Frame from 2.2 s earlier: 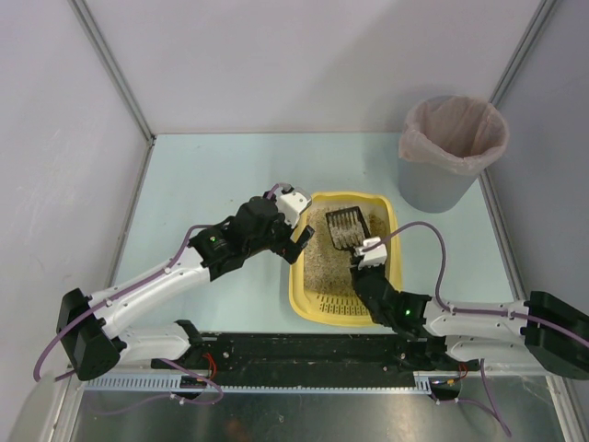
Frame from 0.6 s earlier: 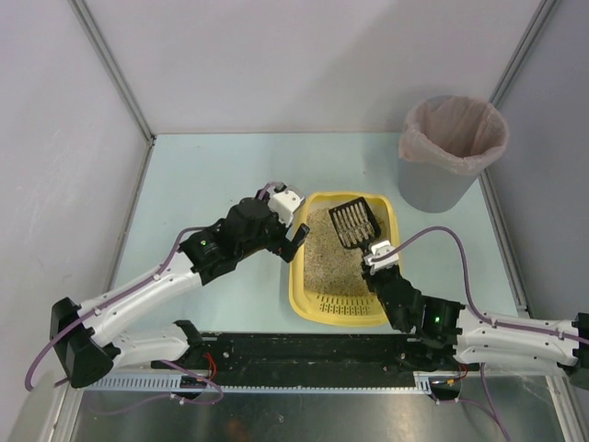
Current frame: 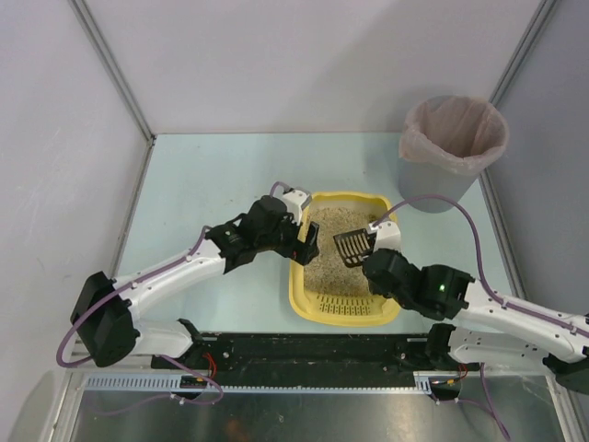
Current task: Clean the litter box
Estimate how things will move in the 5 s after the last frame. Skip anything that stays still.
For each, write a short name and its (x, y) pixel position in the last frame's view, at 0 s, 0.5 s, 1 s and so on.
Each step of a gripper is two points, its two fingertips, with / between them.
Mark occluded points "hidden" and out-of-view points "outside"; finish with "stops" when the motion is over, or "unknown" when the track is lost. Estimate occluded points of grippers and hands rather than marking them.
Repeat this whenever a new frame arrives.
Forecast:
black slotted litter scoop: (362, 254) (357, 268) (338, 274) (328, 270) (325, 266) (323, 258) (322, 253) (323, 251) (326, 243) (329, 237) (339, 243)
robot's left gripper: (292, 236)/(318, 251) (286, 238)/(311, 248) (284, 237)/(308, 247) (292, 241)/(306, 247) (297, 244)/(307, 249) (298, 244)/(307, 248) (299, 243)/(307, 247) (299, 243)/(307, 247) (297, 243)/(308, 248) (291, 244)/(311, 253) (280, 222)/(305, 233)
robot's right gripper: (368, 273)/(374, 271) (366, 277)/(372, 275) (347, 281)/(353, 278) (335, 275)/(340, 273) (333, 275)/(339, 273) (328, 264)/(334, 262) (326, 259)/(331, 257) (326, 257)/(331, 256) (327, 252)/(332, 252) (332, 248)/(337, 248) (340, 260)/(346, 259)

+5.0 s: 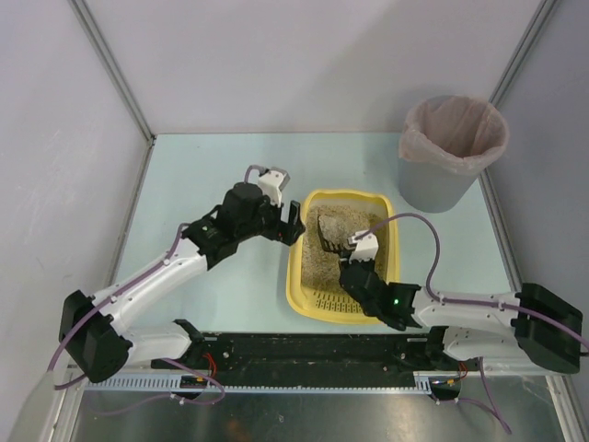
black slotted litter scoop: (340, 243) (351, 249) (345, 252) (345, 250) (345, 248) (342, 248) (351, 231) (362, 211) (391, 178) (438, 132) (475, 99)
robot's left gripper: (278, 216)/(304, 227) (262, 197)/(292, 211) (260, 196)/(290, 211) (260, 198)/(289, 212) (260, 198)/(290, 212) (261, 198)/(290, 213) (260, 198)/(289, 212) (260, 198)/(289, 212) (260, 198)/(289, 212) (262, 199)/(291, 214) (267, 202)/(295, 217)
robot's right gripper: (342, 261)/(347, 260) (354, 268)/(360, 267) (347, 271)/(353, 270) (351, 266)/(357, 265) (348, 267)/(354, 265) (346, 267)/(352, 265) (354, 261)/(360, 259) (365, 236)/(372, 234) (385, 197)/(392, 196) (425, 136)/(431, 137) (476, 112)/(475, 117)

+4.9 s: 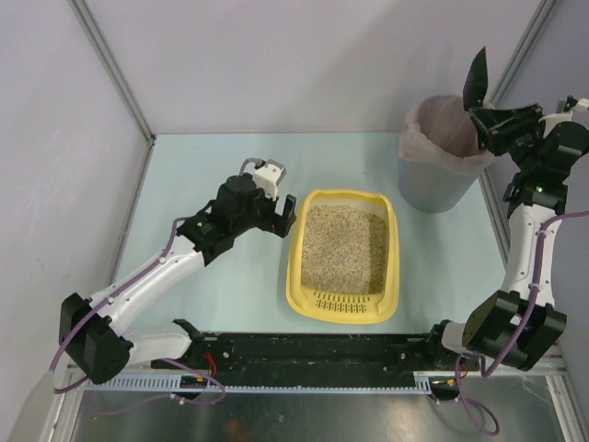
black slotted litter scoop: (477, 94) (467, 124) (452, 125) (414, 147) (376, 196) (339, 244) (326, 258) (325, 256) (322, 255) (318, 262) (318, 271)
robot's left gripper: (266, 201)/(294, 216) (267, 202)/(296, 217) (269, 203)/(297, 218) (282, 213)/(306, 227) (281, 214)/(301, 225) (288, 222)/(306, 232) (289, 232)/(305, 240) (292, 236)/(305, 243) (292, 239)/(303, 243) (276, 233)/(297, 241) (263, 228)/(284, 237)
robot's right gripper: (472, 110)/(472, 115) (470, 130)/(465, 135) (460, 133)/(456, 138) (388, 157)/(392, 159) (354, 238)/(360, 237) (341, 262)/(346, 259) (339, 266)/(344, 262) (337, 264)/(342, 261) (331, 260)/(336, 256) (328, 267)/(332, 263) (330, 276)/(335, 271)

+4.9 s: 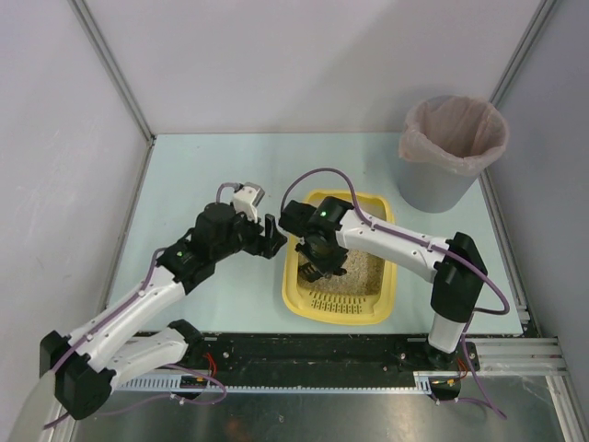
black slotted litter scoop: (318, 272) (318, 269) (318, 262) (316, 251) (314, 242) (315, 237) (316, 229) (318, 225) (320, 225) (320, 222) (321, 212)
yellow litter box: (340, 257) (340, 257) (340, 257) (333, 251) (328, 246) (328, 245) (328, 245) (328, 243) (328, 242) (329, 240) (331, 236)
robot's left gripper: (265, 229)/(286, 238) (250, 221)/(272, 231) (247, 221)/(271, 231) (248, 222)/(271, 231) (255, 226)/(278, 236) (270, 243)/(292, 250) (273, 249)/(292, 256) (273, 253)/(290, 259) (274, 252)/(291, 258) (274, 253)/(291, 258) (274, 252)/(297, 260)
robot's right gripper: (330, 276)/(335, 271) (331, 275)/(336, 271) (330, 268)/(335, 264) (327, 261)/(332, 259) (322, 250)/(328, 249) (324, 247)/(330, 246) (325, 239)/(331, 237) (329, 236)/(334, 234) (329, 237)/(334, 235) (329, 231)/(334, 230) (327, 222)/(332, 221)

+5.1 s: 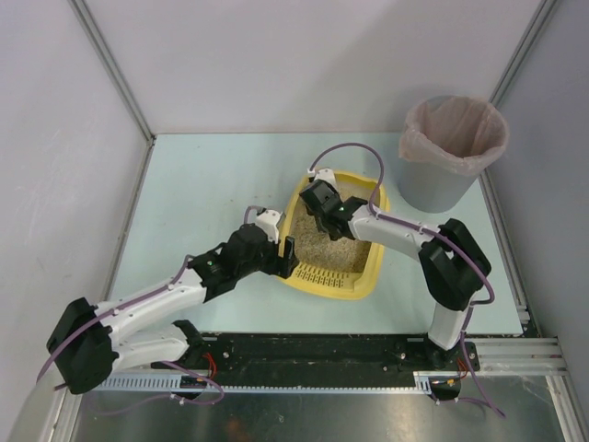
black slotted litter scoop: (321, 211) (320, 206) (326, 213) (332, 221) (338, 228) (338, 230) (338, 233) (339, 236) (342, 225) (356, 202) (386, 159)
robot's left gripper: (275, 251)/(298, 261) (274, 253)/(298, 264) (263, 228)/(290, 239) (267, 185)/(296, 195) (267, 185)/(296, 197) (265, 189)/(294, 201) stops
robot's right gripper: (326, 220)/(332, 219) (326, 220)/(331, 219) (332, 226)/(338, 224) (336, 241)/(342, 238) (347, 247)/(353, 244) (351, 250)/(357, 247) (353, 247)/(358, 244) (348, 253)/(353, 250) (349, 247)/(354, 244) (362, 224)/(368, 222) (379, 184)/(386, 182)

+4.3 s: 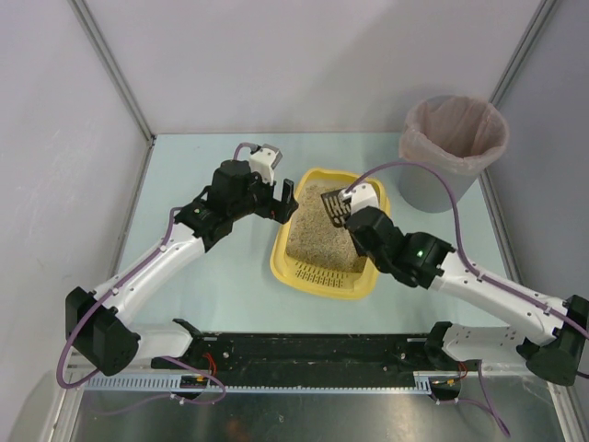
black slotted litter scoop: (344, 218) (375, 175) (405, 132) (435, 111) (464, 119) (477, 134) (476, 140) (479, 134) (484, 127) (465, 122) (371, 182)
robot's right gripper: (356, 232)/(363, 230) (372, 203)/(379, 201) (398, 148)/(405, 148) (432, 128)/(437, 130) (465, 128)/(466, 133) (477, 142)/(473, 147) (477, 144)/(472, 148) (473, 150)/(469, 153) (480, 142)/(475, 146) (456, 120)/(458, 124) (364, 194)/(370, 194)

